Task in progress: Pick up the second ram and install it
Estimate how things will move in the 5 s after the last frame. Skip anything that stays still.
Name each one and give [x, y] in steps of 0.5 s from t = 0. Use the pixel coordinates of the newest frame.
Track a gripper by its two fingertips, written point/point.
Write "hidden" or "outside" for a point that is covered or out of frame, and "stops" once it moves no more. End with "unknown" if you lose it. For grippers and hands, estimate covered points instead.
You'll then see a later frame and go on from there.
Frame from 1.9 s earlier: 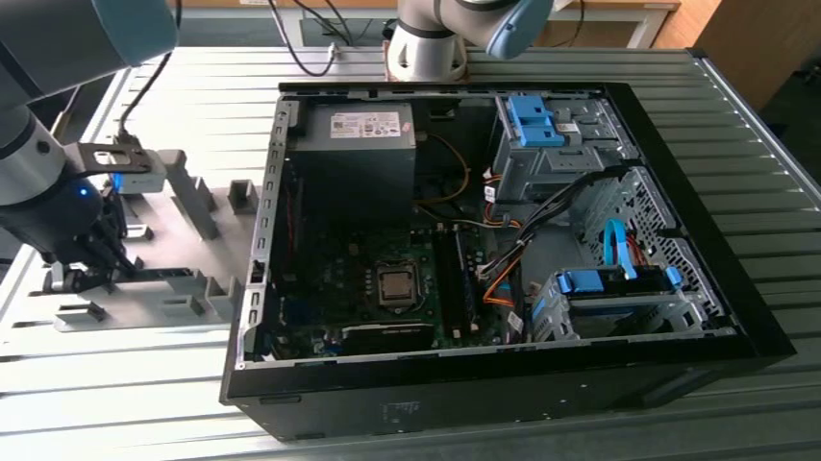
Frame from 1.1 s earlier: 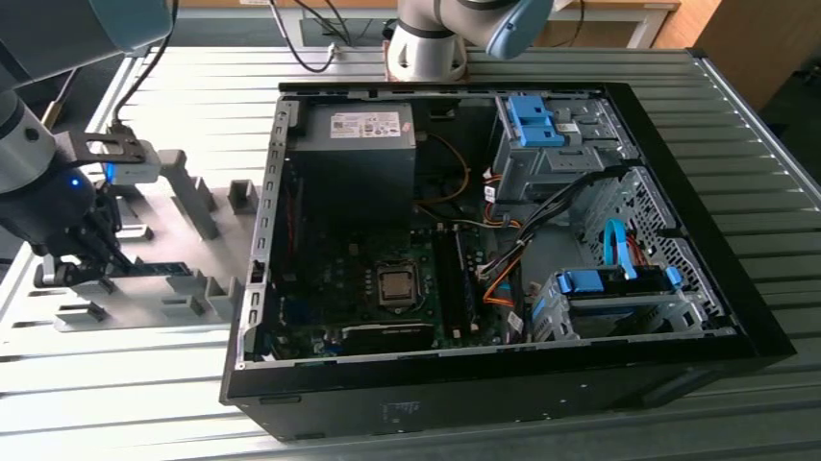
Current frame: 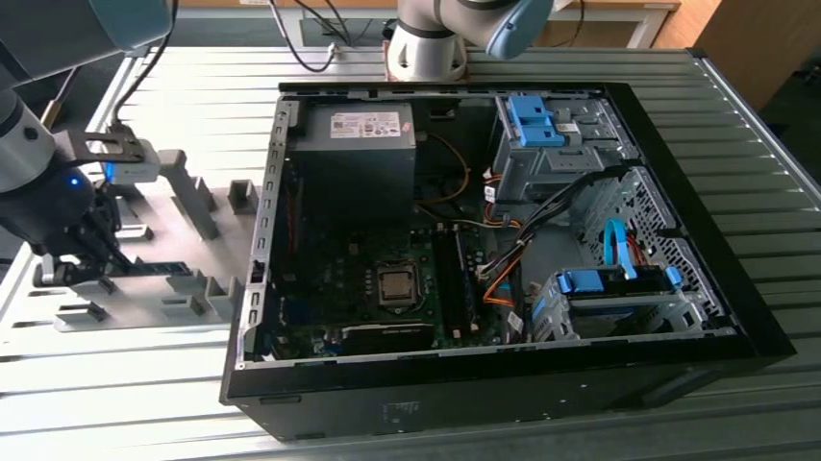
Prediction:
green RAM stick: [121, 271] [118, 268] [115, 264] [112, 261] [109, 257] [106, 253] [103, 250] [102, 247] [101, 245] [99, 242] [98, 238]
gripper: [123, 272]/[122, 275] [121, 269]/[120, 272] [117, 266]/[116, 269] [113, 262]/[112, 265] [109, 258]/[108, 261] [106, 255]/[105, 258] [103, 252]/[102, 255] [102, 250]/[100, 253] [99, 247]/[98, 251] [96, 245]/[94, 248] [93, 242]/[92, 245]

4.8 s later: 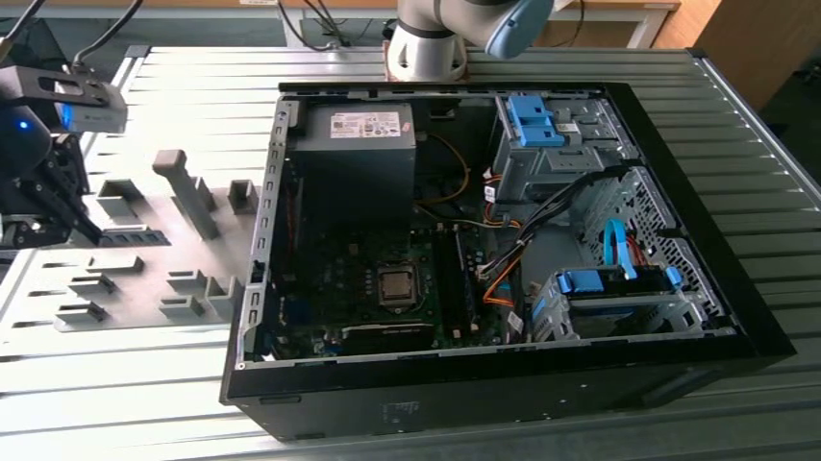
green RAM stick: [99, 239] [97, 237] [95, 234] [92, 232] [91, 229] [88, 226] [85, 222] [81, 218] [77, 214] [74, 211] [71, 207]
gripper: [94, 243]/[93, 246] [91, 240]/[90, 243] [89, 238]/[88, 241] [86, 235]/[85, 238] [84, 233]/[82, 236] [81, 230]/[79, 233] [78, 226]/[76, 230] [74, 223]/[72, 226] [70, 218]/[68, 222] [66, 215]/[65, 218] [63, 211]/[62, 215]

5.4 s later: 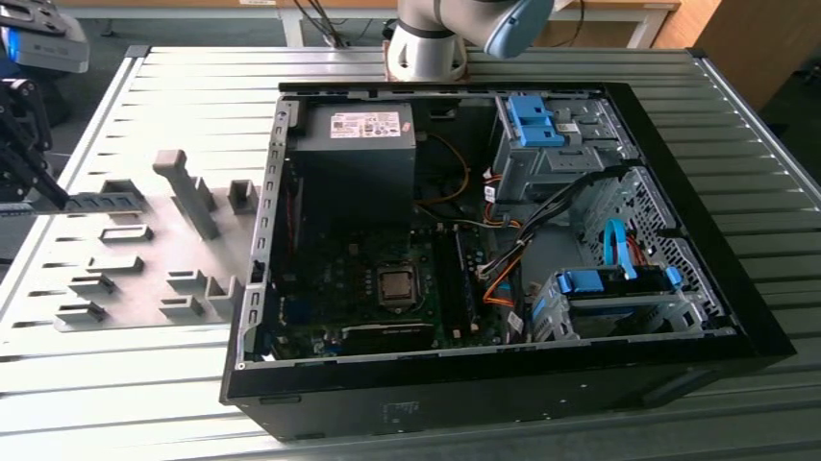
green RAM stick: [68, 205] [65, 201] [62, 197] [59, 193] [55, 190] [51, 186] [47, 183] [41, 177] [32, 169] [24, 160] [16, 149]
gripper: [61, 209]/[59, 212] [58, 206]/[56, 209] [55, 202]/[53, 205] [51, 198]/[49, 202] [48, 195]/[46, 198] [45, 192]/[43, 195] [41, 188]/[39, 191] [36, 182]/[34, 186] [28, 174]/[26, 177] [21, 166]/[19, 170] [12, 157]/[10, 161]

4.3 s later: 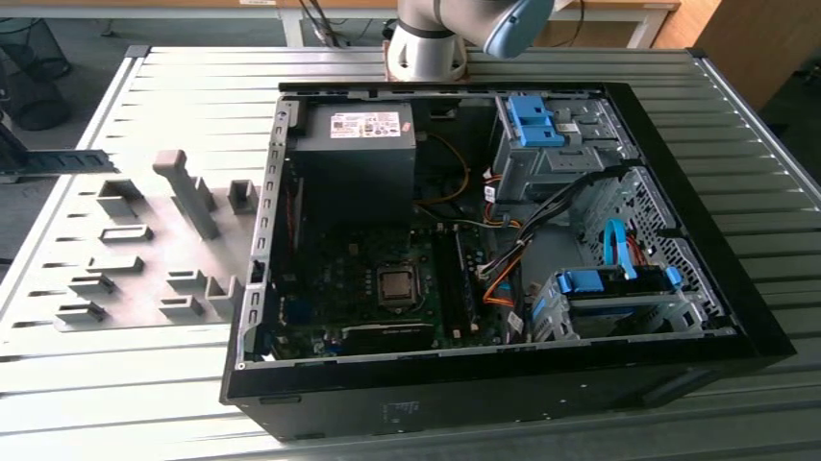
green RAM stick: [27, 164] [19, 153] [11, 143] [3, 132] [0, 126] [0, 123] [0, 123] [0, 123] [2, 123] [7, 123] [13, 123]
gripper: [24, 169]/[22, 173] [16, 161]/[14, 164] [7, 151]/[5, 155] outside outside outside outside outside outside [5, 132]/[3, 136] [11, 132]/[9, 136]

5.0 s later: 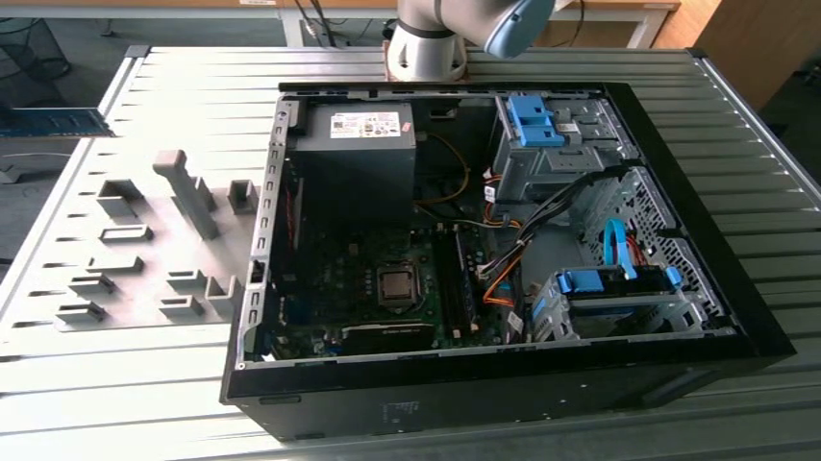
green RAM stick: [13, 123] [18, 123] [23, 123] [29, 123] [34, 123] [38, 123] [41, 123] [44, 123] [47, 123] stops
gripper: [11, 132]/[9, 136] [18, 132]/[16, 136] [24, 132]/[22, 135] [29, 132]/[27, 135] [34, 132]/[32, 135] [38, 132]/[36, 135] [41, 132]/[39, 135] [44, 132]/[42, 135] [47, 132]/[45, 135] stops

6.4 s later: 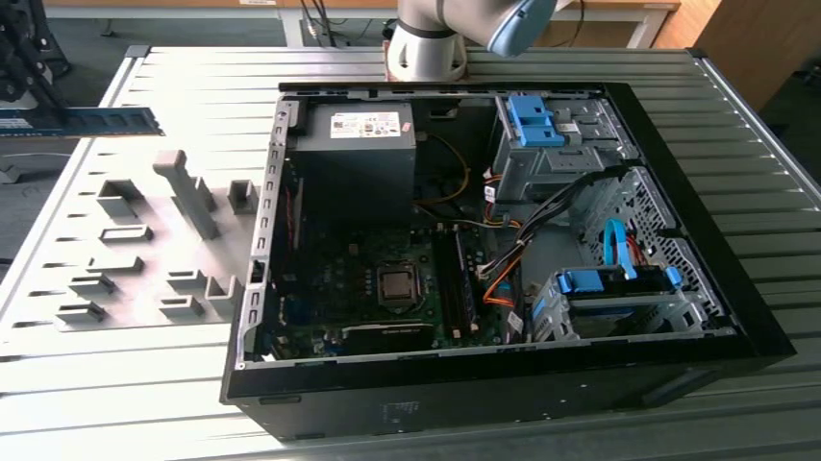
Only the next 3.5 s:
green RAM stick: [63, 122] [67, 122] [71, 122] [75, 122] [80, 122] [87, 122] [94, 122] [103, 122]
gripper: [63, 131]/[61, 135] [68, 131]/[66, 135] [73, 131]/[71, 135] [77, 131]/[75, 135] [82, 131]/[80, 134] [88, 131]/[86, 134] [97, 131]/[95, 134] [106, 131]/[105, 134]

